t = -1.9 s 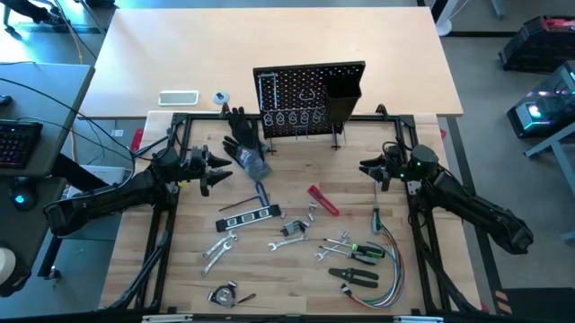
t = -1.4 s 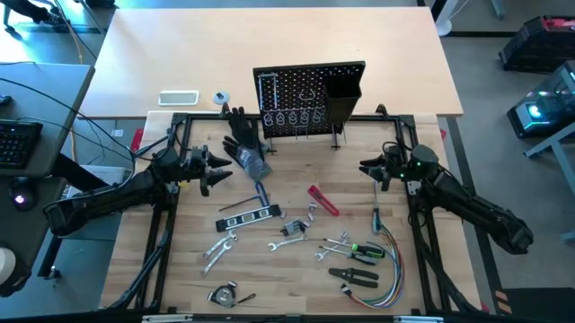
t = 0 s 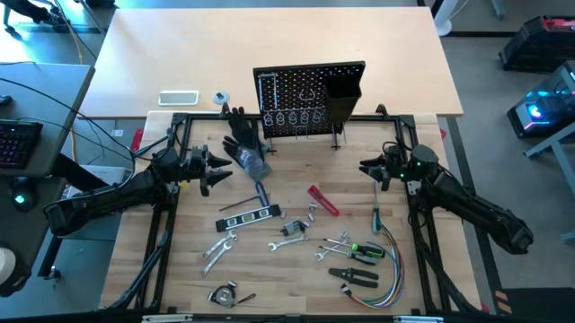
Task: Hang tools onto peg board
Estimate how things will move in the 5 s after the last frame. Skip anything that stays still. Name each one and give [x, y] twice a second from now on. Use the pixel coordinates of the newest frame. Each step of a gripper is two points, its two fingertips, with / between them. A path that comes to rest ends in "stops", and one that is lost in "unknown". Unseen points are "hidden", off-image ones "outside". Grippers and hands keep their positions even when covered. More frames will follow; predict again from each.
robot's right gripper: [359, 168]/[360, 163] [359, 168]/[360, 163] [359, 166]/[360, 162] [362, 165]/[361, 160] [362, 165]/[361, 160] [360, 168]/[360, 163] [360, 168]/[360, 164] [362, 159]/[362, 155] [360, 177]/[357, 169] [342, 200]/[339, 189] [325, 210]/[323, 198]

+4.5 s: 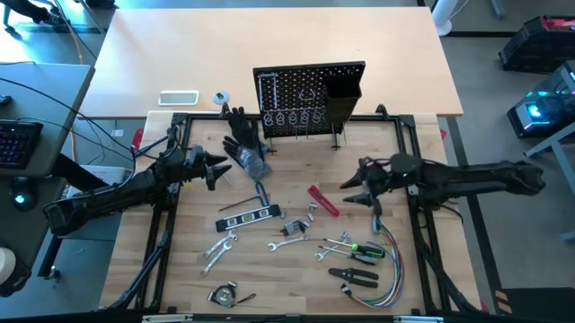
grey and blue screwdriver: [376, 212] [376, 212] [376, 212] [376, 212] [376, 212] [376, 212] hidden hidden [387, 209] [384, 201] hidden
robot's right gripper: [342, 200]/[339, 189] [325, 210]/[323, 198] [324, 212]/[323, 200] [328, 214]/[326, 202] [350, 220]/[349, 210] [362, 238]/[360, 229] [371, 243]/[367, 231] [378, 234]/[373, 220] [379, 232]/[374, 219] [374, 215]/[372, 208] [357, 209]/[357, 209]

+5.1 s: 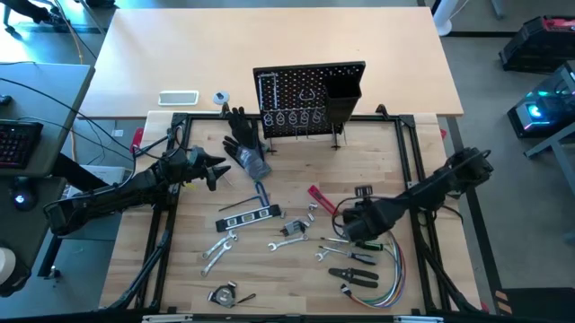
grey and blue screwdriver: hidden hidden hidden hidden hidden [361, 202] [334, 187] [316, 176] [308, 170] [302, 164] [301, 161]
robot's left gripper: [226, 160]/[230, 167] [226, 160]/[230, 167] [226, 160]/[230, 167] [226, 160]/[230, 167] [226, 160]/[230, 167] [230, 158]/[233, 166] [226, 149]/[227, 160] [246, 147]/[246, 159] [284, 142]/[285, 155] [297, 150]/[296, 164] [297, 151]/[296, 166]
robot's right gripper: [357, 209]/[357, 209] [355, 212]/[355, 206] [354, 212]/[354, 203] [364, 207]/[365, 199] [359, 209]/[360, 202] [343, 203]/[344, 198] [318, 188]/[319, 182] [297, 172]/[298, 164] [296, 169]/[297, 161] [295, 164]/[296, 156] [295, 161]/[297, 153]

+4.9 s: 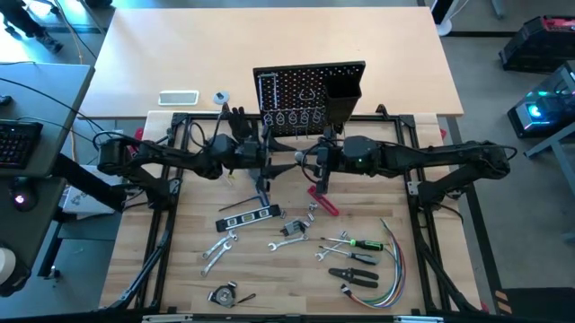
grey and blue screwdriver: [301, 161] [298, 163] [293, 164] [292, 162] [291, 154] [292, 142] [303, 133] [305, 129] [304, 125] [306, 129] [306, 131]
robot's left gripper: [296, 150]/[296, 165] [302, 154]/[301, 169] [305, 157]/[304, 169] [305, 159]/[304, 167] [297, 145]/[298, 153] [302, 123]/[305, 131] [316, 117]/[319, 125] [316, 113]/[319, 121] [314, 108]/[317, 116] [316, 113]/[319, 121] [317, 117]/[321, 124]
robot's right gripper: [296, 161]/[297, 154] [289, 163]/[290, 156] [289, 162]/[290, 155] [290, 163]/[291, 155] [312, 147]/[318, 135] [327, 155]/[333, 144] [325, 165]/[331, 154] stops

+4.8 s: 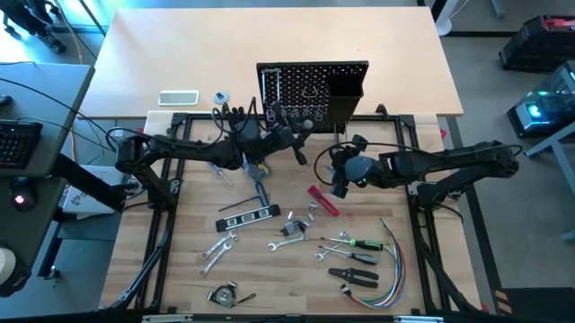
grey and blue screwdriver: [306, 131] [306, 130] [304, 128] [303, 126] [304, 127] [303, 125] [303, 123] [303, 122] [303, 121] stops
robot's left gripper: [316, 115]/[320, 123] [318, 119]/[322, 125] [311, 110]/[317, 116] [309, 107]/[315, 112] [309, 108]/[315, 113] [308, 105]/[314, 111] [308, 104]/[314, 109] [308, 102]/[314, 107] [307, 102]/[313, 107] [308, 101]/[314, 107] [313, 102]/[319, 107]

